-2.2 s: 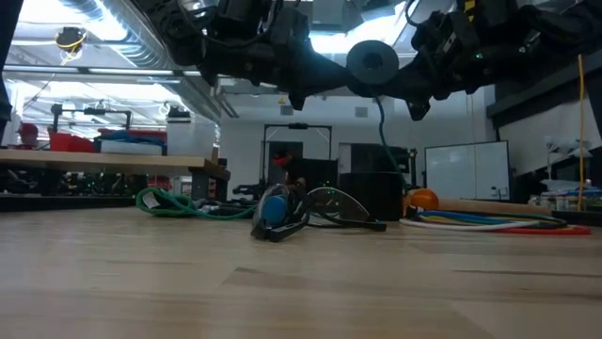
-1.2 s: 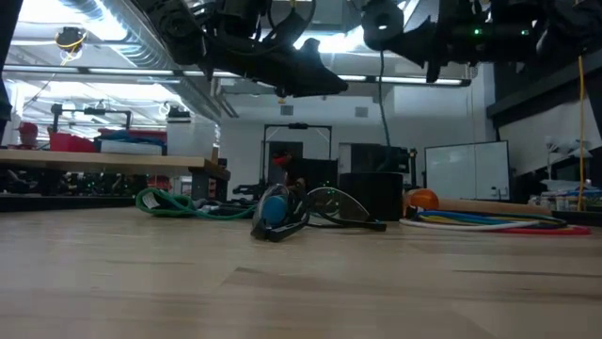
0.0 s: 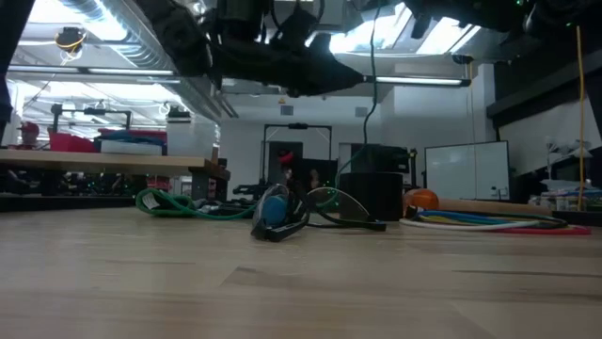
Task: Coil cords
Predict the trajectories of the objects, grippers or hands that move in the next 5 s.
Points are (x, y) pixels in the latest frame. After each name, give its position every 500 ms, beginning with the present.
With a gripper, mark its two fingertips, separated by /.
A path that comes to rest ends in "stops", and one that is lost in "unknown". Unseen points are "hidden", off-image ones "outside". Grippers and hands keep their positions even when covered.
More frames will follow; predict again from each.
dark grey spool: hidden hidden hidden hidden hidden (381, 72) (386, 103) (377, 127) (353, 122) (329, 105) (320, 102)
green cord: (365, 136) (366, 136) (365, 136) (360, 136) (337, 146) (318, 157) (321, 155) (328, 152) (316, 153) (342, 158) (348, 160)
robot's left gripper: (356, 84)/(363, 80) (377, 77)/(386, 73) (379, 92)/(386, 91) (376, 101)/(376, 101) (334, 120)/(334, 120) (316, 119)/(316, 119) (308, 127)/(308, 127) (334, 91)/(334, 91) (348, 79)/(348, 79) (361, 89)/(361, 89) (359, 91)/(359, 91)
robot's right gripper: outside outside outside outside (381, 29)/(381, 29) (388, 92)/(388, 92) (399, 115)/(399, 115) (390, 142)/(390, 142) (363, 135)/(363, 135) (340, 117)/(340, 117) (330, 121)/(330, 121)

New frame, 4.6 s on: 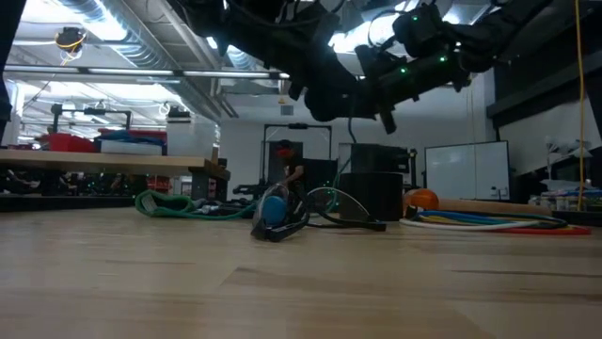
dark grey spool: (325, 102) (319, 103) (327, 76) (355, 79) (369, 43) (380, 16) (383, 7) (382, 5) (382, 4) (392, 48) (397, 87)
green cord: (349, 159) (348, 160) (338, 157) (328, 159) (352, 152) (361, 142) (357, 138) (349, 139) (341, 139) (322, 152) (311, 160)
robot's left gripper: (361, 89)/(361, 89) (359, 91)/(359, 91) (341, 117)/(341, 117) (331, 124)/(331, 124) (333, 118)/(336, 119) (344, 102)/(351, 102) (372, 96)/(379, 94) (375, 89)/(382, 88) (365, 107)/(365, 107) (330, 125)/(330, 125) (323, 124)/(323, 124)
robot's right gripper: (334, 114)/(334, 114) (327, 114)/(327, 114) (332, 91)/(332, 91) (363, 93)/(363, 93) (374, 59)/(374, 59) (385, 32)/(385, 32) (383, 18)/(383, 18) (383, 8)/(383, 8) (385, 19)/(385, 19) (398, 64)/(398, 64) (410, 92)/(410, 92)

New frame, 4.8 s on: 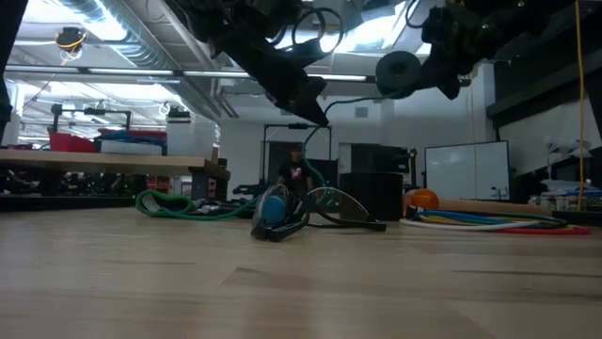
dark grey spool: (399, 74) (394, 105) (386, 128) (366, 123) (361, 120) (368, 127) (370, 129) (367, 131) (347, 126) (340, 123) (337, 115)
green cord: (310, 159) (313, 160) (317, 160) (324, 155) (325, 157) (325, 156) (325, 152) (325, 145) (323, 142) (326, 145) (330, 147)
robot's left gripper: (326, 123)/(326, 123) (322, 126)/(323, 126) (326, 120)/(326, 120) (336, 96)/(336, 96) (339, 96)/(339, 96) (332, 101)/(332, 101) (337, 97)/(337, 97) (347, 83)/(347, 83) (353, 76)/(353, 76) (353, 83)/(353, 83) (349, 95)/(349, 95)
robot's right gripper: (408, 88)/(408, 88) (414, 110)/(414, 110) (401, 142)/(401, 142) (378, 133)/(378, 133) (377, 131)/(377, 131) (381, 134)/(381, 134) (386, 137)/(386, 137) (386, 140)/(386, 140) (353, 132)/(353, 132) (355, 130)/(355, 130) (347, 119)/(347, 119)

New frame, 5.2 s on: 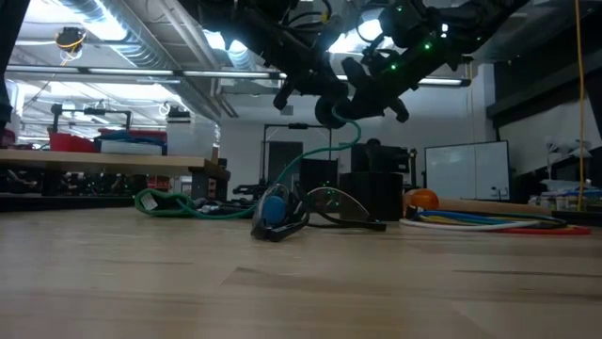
dark grey spool: (334, 110) (338, 80) (348, 59) (371, 69) (385, 89) (384, 95) (373, 98) (363, 101) (354, 95) (349, 84) (348, 69)
green cord: (330, 148) (335, 141) (338, 138) (339, 140) (341, 141) (341, 141) (337, 144) (333, 146) (320, 140) (304, 131) (307, 124)
robot's left gripper: (349, 96)/(349, 96) (346, 100)/(346, 100) (338, 105)/(338, 105) (336, 105)/(336, 105) (341, 97)/(341, 97) (347, 90)/(347, 90) (352, 83)/(352, 83) (355, 81)/(357, 79) (364, 72)/(369, 68) (360, 83)/(365, 79) (366, 78)/(366, 77)
robot's right gripper: (345, 117)/(346, 117) (344, 94)/(345, 94) (355, 73)/(355, 73) (381, 78)/(381, 78) (403, 105)/(403, 105) (404, 109)/(404, 109) (382, 127)/(382, 127) (376, 128)/(376, 128) (362, 116)/(362, 116) (351, 101)/(351, 101) (344, 86)/(344, 86)

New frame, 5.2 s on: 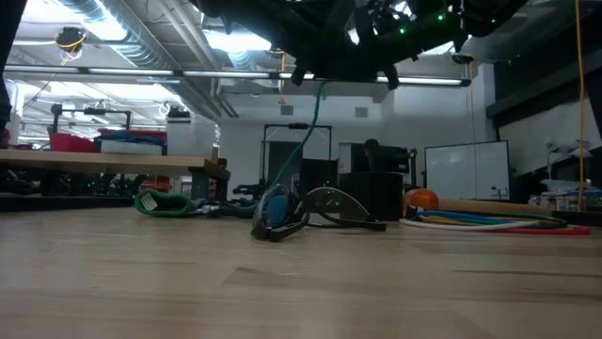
dark grey spool: (346, 60) (344, 27) (349, 8) (357, 2) hidden (384, 8) stops
green cord: (312, 121) (320, 105) (322, 93) (322, 88) (337, 93) (372, 99) (440, 97) (418, 102) (411, 104) stops
robot's left gripper: (366, 78)/(366, 78) (356, 92)/(356, 92) (348, 101)/(348, 101) (334, 117)/(334, 117) (333, 118)/(333, 118) (313, 131)/(319, 132) (358, 75)/(367, 72) (390, 63)/(400, 57) (402, 50)/(409, 45) (399, 84)/(408, 79) (398, 66)/(408, 60)
robot's right gripper: (338, 72)/(338, 72) (334, 39)/(334, 39) (342, 13)/(342, 13) outside outside (372, 19)/(372, 19) (372, 32)/(372, 32) (367, 27)/(367, 27) stops

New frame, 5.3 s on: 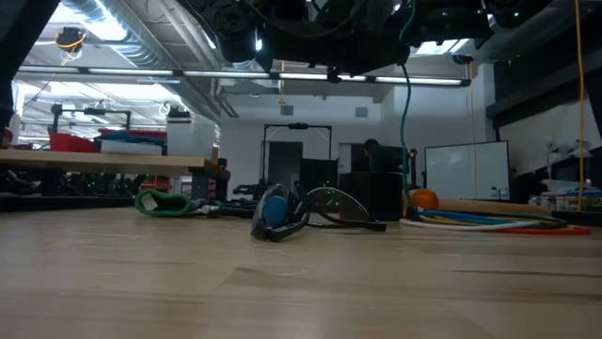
dark grey spool: (381, 9) (381, 9) (380, 8) (388, 26) (394, 55) (400, 84) (406, 112) (385, 116) (367, 116) (361, 101) (356, 87)
green cord: (407, 105) (407, 105) (393, 111) (373, 124) (364, 133) (355, 142) (346, 151) (359, 153) (369, 154) (365, 149) (361, 144)
robot's left gripper: (400, 57)/(409, 51) (404, 54)/(405, 53) (396, 87)/(396, 87) (378, 113)/(378, 113) (365, 118)/(365, 118) (340, 122)/(340, 122) (351, 114)/(351, 114) (363, 98)/(363, 98) (374, 82)/(374, 82) (375, 80)/(375, 80) (368, 93)/(368, 93)
robot's right gripper: (364, 30)/(364, 31) (364, 30)/(364, 30) (369, 27)/(369, 27) (382, 47)/(382, 47) (393, 66)/(393, 66) (421, 108)/(421, 108) (416, 128)/(416, 128) (399, 143)/(399, 143) (372, 133)/(372, 133) (357, 116)/(357, 116) (360, 105)/(360, 105)

